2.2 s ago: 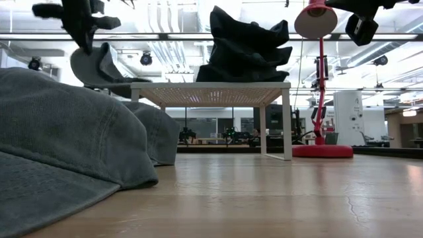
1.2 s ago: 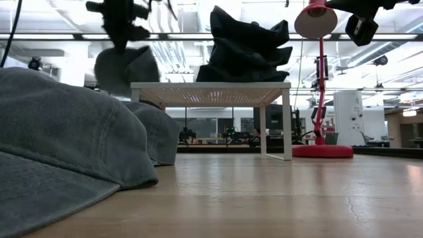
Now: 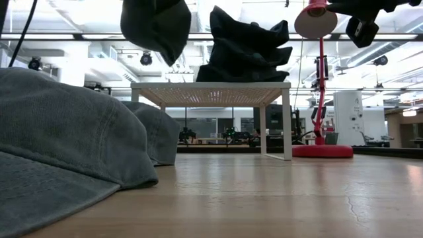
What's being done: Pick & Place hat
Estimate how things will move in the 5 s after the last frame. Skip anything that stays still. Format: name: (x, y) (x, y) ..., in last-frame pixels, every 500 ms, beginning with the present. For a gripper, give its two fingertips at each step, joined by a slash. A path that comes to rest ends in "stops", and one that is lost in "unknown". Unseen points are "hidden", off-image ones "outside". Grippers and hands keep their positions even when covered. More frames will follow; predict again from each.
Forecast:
gray baseball cap: (157, 26) (173, 19) (187, 9) (189, 4) (189, 4) (186, 3) (180, 5) stops
robot's right gripper: (328, 2)/(327, 7) outside outside outside outside outside outside outside outside outside outside

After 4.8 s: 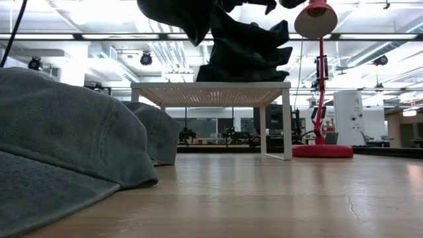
gray baseball cap: (178, 6) (179, 3) (181, 1) (185, 0) (187, 0) (197, 2) (204, 0) hidden hidden hidden hidden

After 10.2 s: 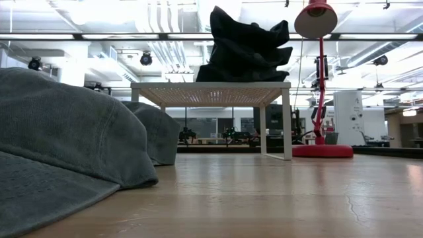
gray baseball cap: hidden hidden hidden hidden (167, 25) (176, 49) (182, 57) (183, 60) (180, 61) stops
robot's left gripper: outside outside outside outside (161, 13)/(161, 13) (169, 31)/(169, 31) (180, 38)/(180, 38) (178, 46)/(178, 46) (174, 46)/(174, 45) (173, 51)/(173, 50) (173, 51)/(173, 51)

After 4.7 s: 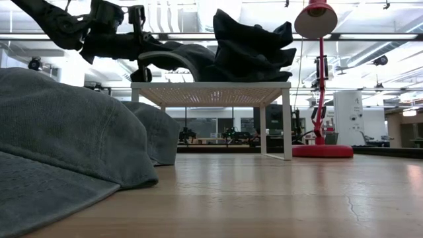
gray baseball cap: (179, 62) (180, 63) (180, 63) (177, 64) (174, 65) (171, 66) (171, 67) (170, 65) stops
robot's left gripper: (173, 51)/(172, 50) (173, 52)/(173, 51) (173, 51)/(173, 50) (173, 55)/(173, 46) (171, 61)/(171, 42) (168, 67)/(167, 49) (164, 71)/(163, 52) (158, 78)/(159, 61) (154, 77)/(155, 63) (153, 78)/(153, 64) (151, 77)/(150, 63)

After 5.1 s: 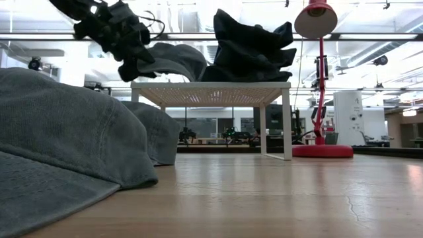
gray baseball cap: (171, 63) (174, 64) (175, 65) (174, 64) (170, 65) (166, 66) (165, 68) (165, 70) (165, 73) stops
robot's left gripper: (153, 73)/(152, 61) (150, 83)/(148, 70) (151, 88)/(146, 77) (144, 88)/(139, 81) (141, 85)/(135, 78) (129, 87)/(122, 78) (125, 88)/(118, 80) (124, 98)/(116, 89) (121, 101)/(113, 92) (117, 94)/(109, 87) (112, 95)/(104, 87)

